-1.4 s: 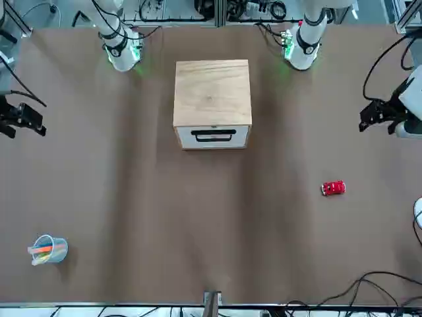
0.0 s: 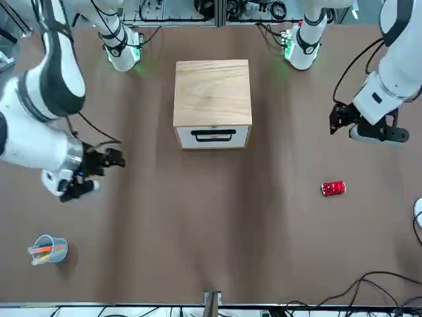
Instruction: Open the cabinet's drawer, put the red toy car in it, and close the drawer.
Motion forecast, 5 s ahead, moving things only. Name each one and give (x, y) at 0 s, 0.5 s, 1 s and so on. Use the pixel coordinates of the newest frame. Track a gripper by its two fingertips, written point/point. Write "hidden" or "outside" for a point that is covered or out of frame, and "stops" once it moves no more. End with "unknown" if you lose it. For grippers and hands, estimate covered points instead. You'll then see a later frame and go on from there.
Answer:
left gripper: (125, 160)/(124, 166) (146, 157)/(146, 166) (168, 154)/(167, 167) (189, 151)/(189, 167) (192, 147)/(191, 164) (195, 144)/(195, 160) (198, 141)/(198, 156) (200, 138)/(200, 152) (201, 135)/(202, 149) stops
right gripper: (331, 134)/(332, 127) (302, 133)/(303, 125) (272, 132)/(273, 123) (243, 131)/(244, 122) (235, 134)/(235, 122) (232, 135)/(232, 123) stops

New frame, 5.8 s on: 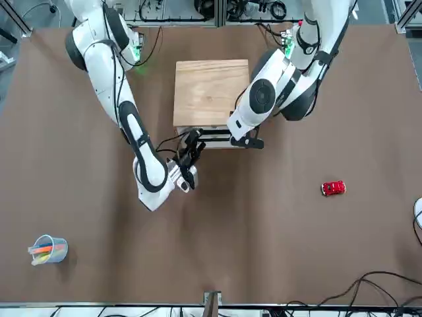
white-fronted wooden drawer with black handle: (213, 137) (213, 137) (213, 137) (213, 137) (213, 137) (213, 137) (213, 138) (213, 139) (213, 141) (214, 144) (214, 146)
left gripper: (201, 130)/(205, 144) (199, 130)/(206, 140) (199, 130)/(207, 138) (200, 131)/(207, 137) (200, 131)/(208, 137) (201, 133)/(208, 137) (202, 135)/(208, 140) (202, 139)/(208, 144) (203, 146)/(208, 151) (204, 153)/(209, 159) (205, 158)/(210, 164)

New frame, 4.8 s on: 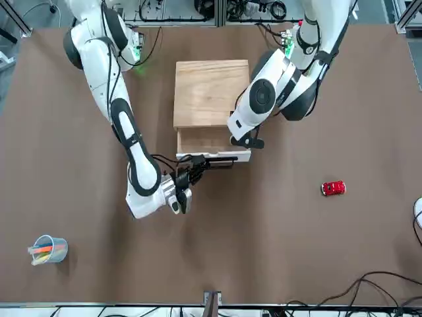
left gripper: (204, 157)/(210, 163) (205, 160)/(210, 166) (205, 162)/(210, 168) (205, 164)/(210, 171) (207, 167)/(210, 175) (210, 172)/(209, 185) (201, 177)/(198, 190) (188, 184)/(183, 196) (154, 188)/(144, 201) (117, 184)/(103, 199) (93, 179)/(84, 190)
right gripper: (232, 135)/(232, 123) (232, 135)/(232, 123) (232, 135)/(232, 123) (233, 135)/(233, 123) (233, 135)/(233, 123) (239, 137)/(238, 125) (268, 144)/(266, 134) (299, 157)/(296, 149) (333, 183)/(329, 172) (344, 192)/(341, 164) (342, 194)/(338, 168)

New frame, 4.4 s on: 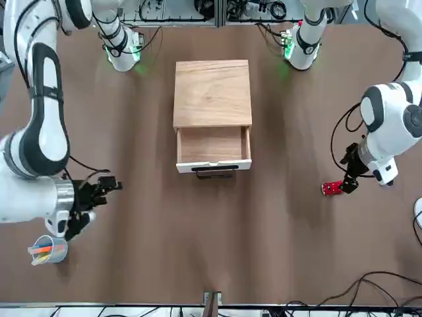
red toy car: (333, 188) (333, 188) (333, 188) (333, 189) (335, 190) (299, 179) (265, 162) (240, 145) (226, 144) (222, 144) (221, 148)
left gripper: (122, 186)/(107, 201) (98, 180)/(88, 192) (74, 174)/(69, 183) (54, 167)/(53, 173) (48, 155)/(47, 162) (46, 143)/(44, 149) (46, 135)/(45, 142) (49, 135)/(48, 142) (51, 136)/(49, 143) (54, 137)/(52, 144) (55, 138)/(54, 144)
right gripper: (344, 192)/(342, 163) (342, 194)/(339, 167) (340, 196)/(336, 172) (338, 197)/(335, 176) (338, 196)/(336, 184) (302, 185)/(300, 172) (269, 170)/(266, 155) (243, 153)/(240, 137) (228, 152)/(228, 137) (223, 153)/(224, 137) (223, 156)/(224, 140)

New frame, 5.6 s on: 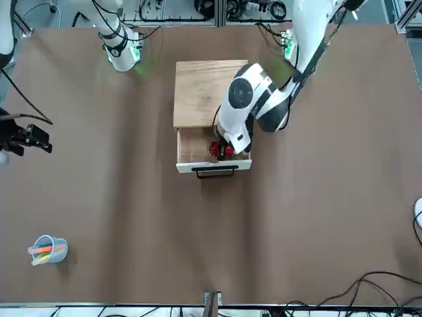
left gripper: (52, 146)/(51, 153) (51, 143)/(49, 149) (53, 141)/(52, 147) (68, 144)/(67, 150) (101, 152)/(100, 160) (133, 161)/(133, 169) (159, 164)/(160, 172) (181, 164)/(182, 171) (199, 164)/(199, 169) (200, 162)/(200, 167) (200, 160)/(200, 165)
right gripper: (220, 159)/(222, 140) (249, 159)/(251, 150) (284, 156)/(284, 149) (313, 148)/(312, 141) (330, 134)/(329, 127) (347, 119)/(347, 112) (354, 115)/(354, 108) (354, 118)/(355, 110) stops

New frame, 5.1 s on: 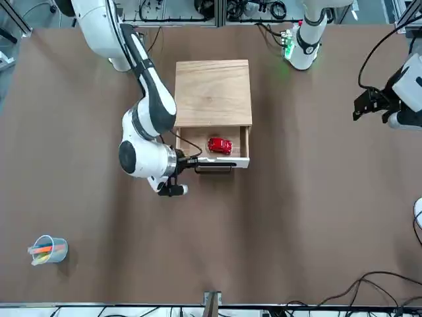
white-fronted wooden drawer with black handle: (212, 149) (213, 143) (213, 138) stops
left gripper: (200, 160)/(200, 165) (203, 147)/(202, 152) (205, 133)/(203, 138) (183, 146)/(182, 152) (155, 166)/(154, 172) (127, 185)/(126, 193) (82, 193)/(81, 201) (47, 170)/(44, 177) (51, 149)/(48, 155) (52, 141)/(49, 148) (53, 134)/(50, 141)

